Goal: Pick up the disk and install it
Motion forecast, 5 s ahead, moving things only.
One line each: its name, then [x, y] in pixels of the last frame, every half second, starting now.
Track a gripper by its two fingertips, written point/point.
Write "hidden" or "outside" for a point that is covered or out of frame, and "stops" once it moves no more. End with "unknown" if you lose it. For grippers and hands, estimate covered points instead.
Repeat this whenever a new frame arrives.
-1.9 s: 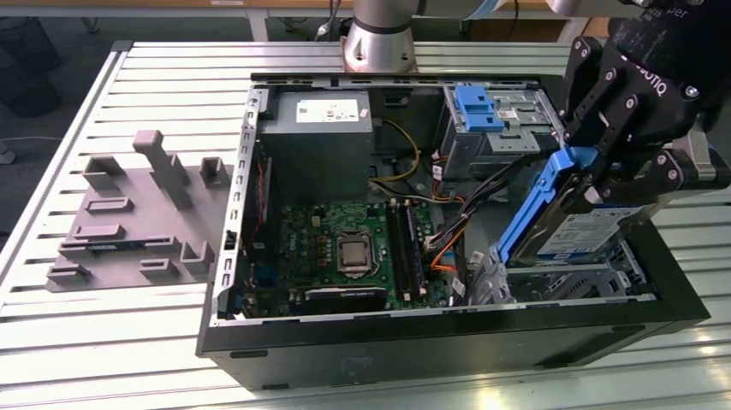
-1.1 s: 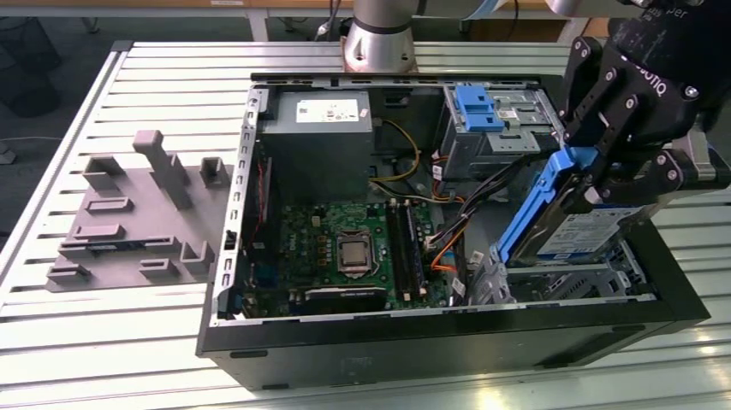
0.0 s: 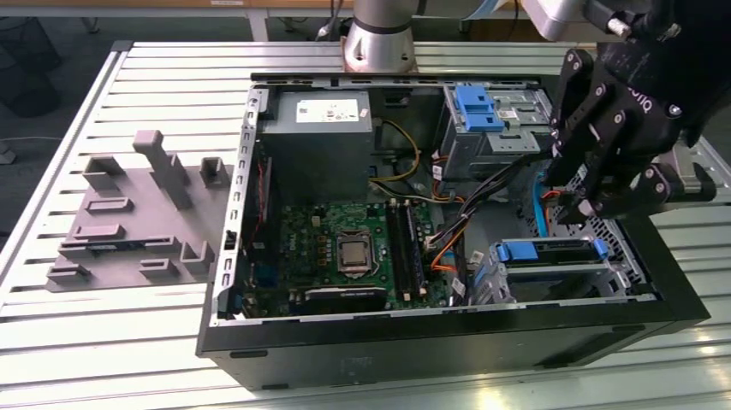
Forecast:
gripper: [554, 180]/[572, 219] [552, 195]/[563, 218] [552, 210]/[554, 213] [553, 212]/[553, 212] [552, 212]/[552, 213] [551, 214]/[551, 215] [551, 215]/[551, 215] [551, 215]/[551, 215] [557, 214]/[557, 215] [569, 212]/[569, 213] [569, 212]/[569, 213]

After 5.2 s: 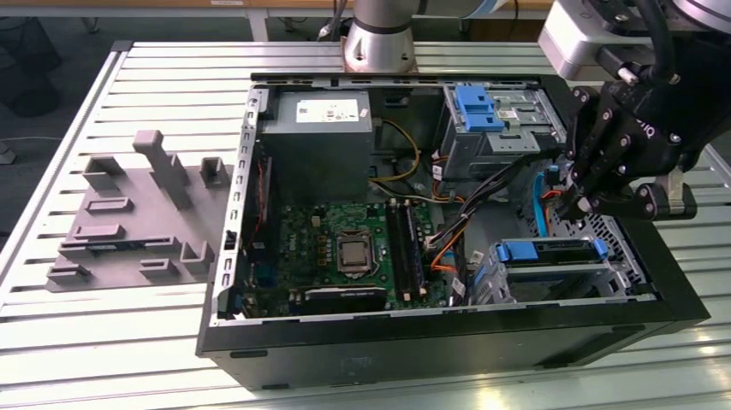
gripper: [569, 212]/[570, 213] [570, 212]/[570, 212] [569, 210]/[569, 211] [569, 210]/[569, 210] [569, 210]/[569, 210] [569, 210]/[569, 210] [568, 209]/[568, 210] [571, 205]/[571, 206] [571, 196]/[572, 197] stops

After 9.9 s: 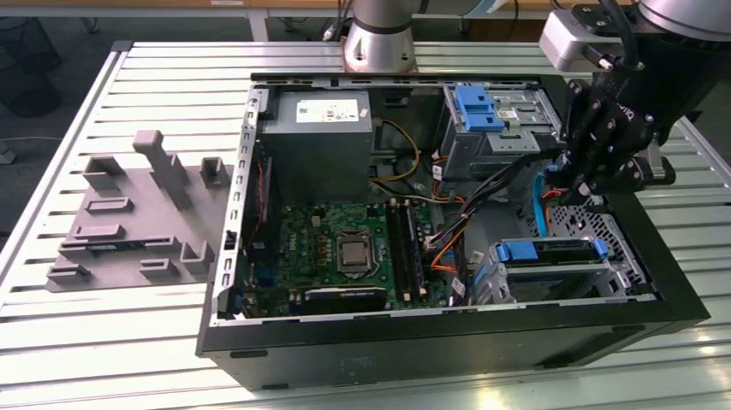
gripper: [565, 187]/[573, 202] [563, 190]/[571, 205] [562, 193]/[569, 205] [564, 197]/[567, 201] [567, 202]/[570, 207] [569, 212]/[572, 218] [569, 213]/[572, 218] [569, 213]/[572, 218] [569, 214]/[572, 219] [571, 220]/[574, 225] [571, 227]/[574, 232]

